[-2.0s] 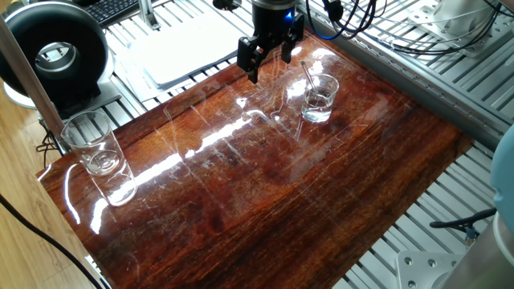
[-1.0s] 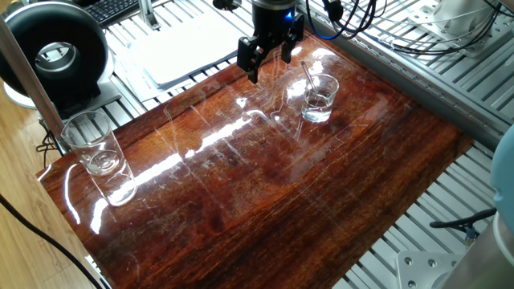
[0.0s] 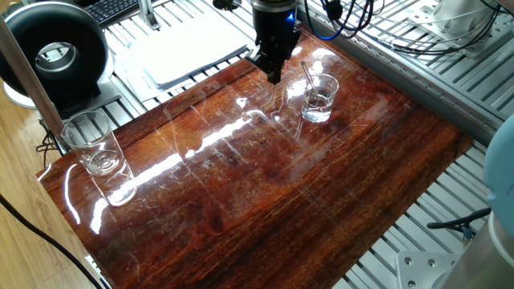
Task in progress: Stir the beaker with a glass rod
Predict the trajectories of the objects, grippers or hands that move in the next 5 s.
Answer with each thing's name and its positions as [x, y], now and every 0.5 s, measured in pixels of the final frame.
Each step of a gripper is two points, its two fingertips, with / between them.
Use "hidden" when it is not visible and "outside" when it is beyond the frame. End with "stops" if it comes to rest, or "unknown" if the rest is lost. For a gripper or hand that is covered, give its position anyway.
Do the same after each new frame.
gripper: [273, 79]/[273, 79] [278, 73]/[278, 73] [287, 63]/[287, 63] [291, 50]/[291, 49] [291, 48]/[291, 47] [293, 44]/[293, 44] [300, 44]/[300, 44] [302, 39]/[302, 39] [293, 39]/[293, 39] [299, 53]/[299, 52] [307, 54]/[303, 51]

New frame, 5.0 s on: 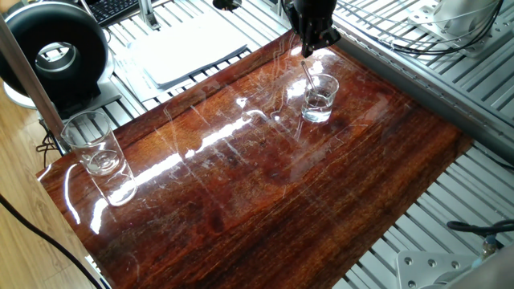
gripper: [308, 56]/[302, 50] [304, 65]/[292, 56] [305, 68]/[291, 60] [304, 65]/[288, 58] [306, 62]/[291, 56] [314, 71]/[298, 64] [314, 77]/[297, 71] [313, 81]/[297, 75] [314, 81]/[298, 75] [317, 77]/[301, 71] [321, 73]/[305, 67]

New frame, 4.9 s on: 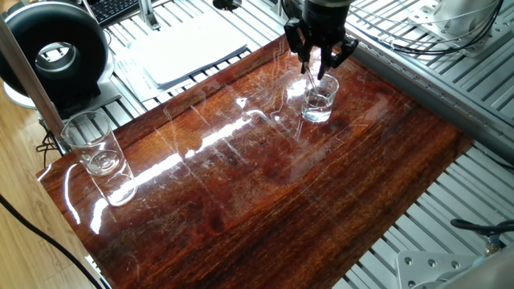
gripper: [319, 75]/[303, 68] [323, 71]/[308, 64] [325, 71]/[315, 61] [326, 72]/[321, 61] [323, 75]/[322, 64] [320, 78]/[322, 67] [315, 77]/[317, 66] [309, 75]/[312, 64] [305, 72]/[307, 61] [299, 69]/[302, 57] [295, 66]/[298, 55]

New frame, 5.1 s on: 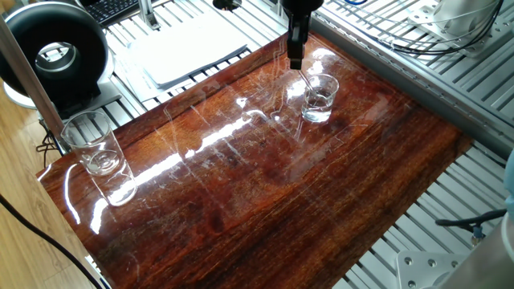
glass rod: [310, 84] [308, 83] [308, 83] [306, 82] [305, 80] [303, 77] [301, 75] [300, 73] stops
gripper: [294, 66]/[297, 55] [290, 65]/[294, 54] [287, 64]/[292, 53] [285, 63]/[290, 51] [285, 61]/[290, 49] [284, 59]/[289, 47] [277, 60]/[282, 49] [278, 57]/[283, 46] [280, 53]/[282, 48] [281, 50]/[282, 48] [282, 46]/[283, 46]

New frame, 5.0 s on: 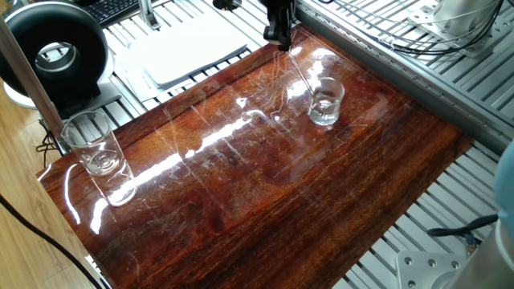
glass rod: [300, 71] [301, 68] [302, 65] [304, 65] [309, 66] stops
gripper: [282, 46]/[283, 45] [286, 36]/[287, 35] [285, 35]/[285, 34] [283, 38]/[283, 37] [290, 40]/[290, 39] [298, 40]/[298, 40] [297, 42]/[297, 42] [294, 43]/[294, 42] stops

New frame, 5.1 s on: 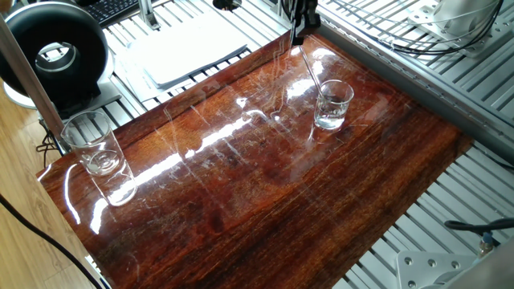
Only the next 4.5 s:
glass rod: [310, 67] [313, 66] [320, 67] [320, 68] [318, 68] [315, 70] [312, 72] stops
gripper: [294, 41]/[294, 40] [300, 40]/[300, 39] [309, 41]/[309, 41] [308, 41]/[308, 41] [306, 42]/[306, 42] [303, 44]/[303, 43] [300, 46]/[300, 46] [299, 48]/[299, 47] [300, 48]/[300, 48] [304, 48]/[304, 48]

